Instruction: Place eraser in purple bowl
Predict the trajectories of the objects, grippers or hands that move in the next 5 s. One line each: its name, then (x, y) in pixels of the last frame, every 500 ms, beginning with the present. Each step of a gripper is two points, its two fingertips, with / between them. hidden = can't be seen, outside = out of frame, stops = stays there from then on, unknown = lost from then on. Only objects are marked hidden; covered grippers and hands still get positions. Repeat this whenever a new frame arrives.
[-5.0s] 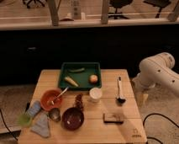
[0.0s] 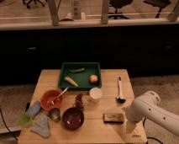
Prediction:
wooden eraser: (114, 118) (114, 118) (114, 118) (114, 118) (114, 118) (114, 118) (114, 118) (114, 118) (114, 118) (114, 119) (114, 122)
robot gripper: (128, 133)/(124, 111) (127, 134)/(123, 112) (127, 134)/(122, 112) (126, 134)/(121, 113) (125, 134)/(120, 113) (125, 134)/(120, 114) (124, 135)/(119, 114) (123, 135)/(118, 114) (123, 135)/(117, 115) (120, 133)/(116, 116) (116, 129)/(114, 118)

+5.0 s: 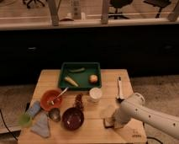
wooden eraser: (114, 122) (111, 122) (109, 122) (107, 122) (105, 122) (103, 122) (100, 122) (98, 122) (96, 122) (94, 122) (91, 122)
robot gripper: (116, 129)/(114, 118) (113, 128)/(111, 118) (111, 128)/(109, 118) (109, 128)/(106, 118) (107, 127)/(104, 118) (105, 127)/(101, 118) (102, 127)/(99, 118) (100, 126)/(97, 117) (98, 126)/(94, 117) (96, 126)/(92, 117) (94, 126)/(89, 117)

